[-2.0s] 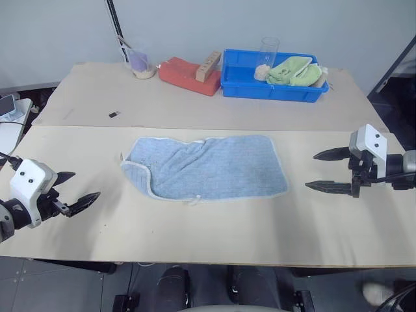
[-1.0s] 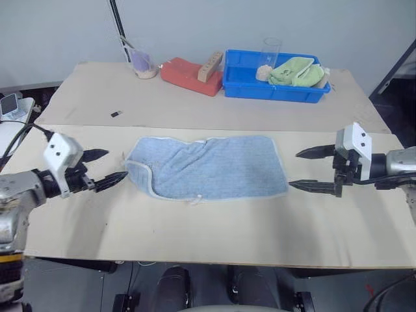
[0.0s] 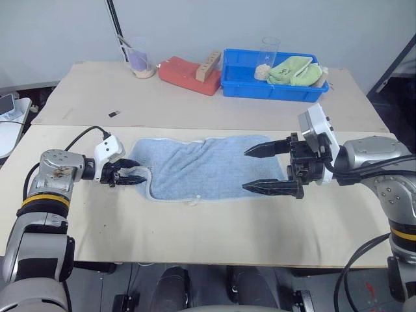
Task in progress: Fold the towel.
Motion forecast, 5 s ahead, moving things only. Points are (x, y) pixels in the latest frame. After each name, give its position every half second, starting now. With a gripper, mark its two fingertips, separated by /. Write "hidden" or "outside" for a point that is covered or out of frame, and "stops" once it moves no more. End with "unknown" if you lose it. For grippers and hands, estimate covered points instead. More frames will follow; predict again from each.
light blue towel: (208, 168) (204, 170) (199, 171) (197, 172) (197, 172) (197, 171) (197, 171) (197, 172) (197, 171) (197, 171) (200, 169)
left gripper: (141, 164)/(147, 179) (133, 166)/(137, 176) (125, 168)/(128, 172) (126, 169)/(136, 181) (131, 165)/(144, 181) (127, 170)/(135, 179) (122, 171)/(124, 174) (119, 168)/(141, 184) (123, 173)/(146, 183) (122, 179)/(131, 181) (122, 167)/(126, 167)
right gripper: (244, 154)/(242, 186) (247, 155)/(244, 186) (250, 156)/(247, 186) (249, 157)/(245, 189) (248, 157)/(245, 189) (247, 157)/(244, 188) (247, 156)/(243, 187) (245, 157)/(242, 188) (244, 159)/(241, 189) (244, 159)/(240, 190) (261, 167)/(257, 197)

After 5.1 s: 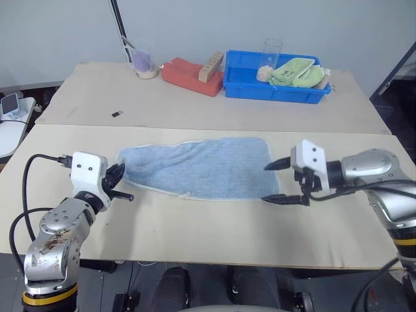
light blue towel: (201, 168) (203, 167) (201, 158) (197, 132) (196, 152) (200, 173) (203, 177) (205, 173) stops
left gripper: (122, 164)/(125, 164) (118, 154)/(121, 154) (114, 140)/(118, 139) (122, 82)/(125, 81) (112, 132)/(115, 132) (112, 169)/(115, 169) (116, 167)/(119, 167) (128, 150)/(131, 150) (146, 155)/(152, 171) (164, 161)/(174, 192) (178, 168)/(180, 207)
right gripper: (264, 168)/(261, 198) (268, 184)/(268, 206) (270, 177)/(268, 181) (281, 122)/(279, 124) (281, 169)/(279, 172) (288, 197)/(286, 200) (289, 184)/(287, 186) (280, 166)/(279, 169) (285, 168)/(274, 175) (289, 170)/(270, 181) (283, 174)/(271, 180)

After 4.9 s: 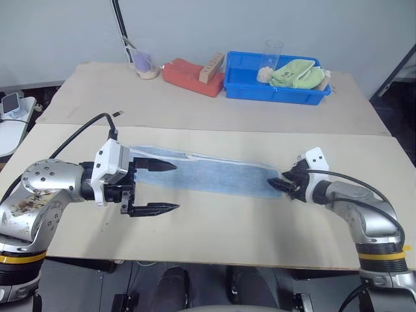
light blue towel: (202, 172) (212, 172) (225, 169) (218, 170) (215, 171) (212, 172) (218, 171) (226, 170) (238, 169) (242, 171) (242, 171)
left gripper: (177, 168)/(180, 205) (181, 172)/(181, 213) (183, 169)/(183, 211) (167, 175)/(174, 203) (147, 183)/(163, 193) (127, 190)/(151, 184) (158, 176)/(174, 171) (186, 159)/(193, 157) (232, 157)/(239, 164) (263, 161)/(280, 184) (225, 154)/(236, 186)
right gripper: (281, 174)/(267, 180) (287, 177)/(284, 177) (274, 153)/(272, 153) (253, 155)/(250, 164) (244, 154)/(240, 173) (234, 153)/(229, 183) (247, 152)/(243, 183) (266, 149)/(262, 180) (292, 151)/(283, 181) (305, 152)/(289, 179) (287, 152)/(271, 170)

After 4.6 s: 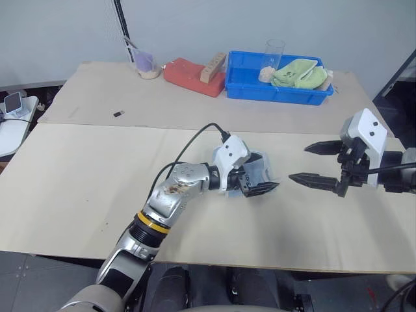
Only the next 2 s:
light blue towel: (242, 171) (242, 171) (243, 168) (249, 155) (259, 143)
left gripper: (263, 157)/(280, 183) (215, 153)/(225, 187) (177, 150)/(182, 189) (174, 146)/(181, 184) (162, 133)/(176, 165)
right gripper: (304, 150)/(288, 176) (283, 153)/(267, 169) (266, 153)/(251, 158) (266, 141)/(261, 139) (286, 134)/(275, 129)

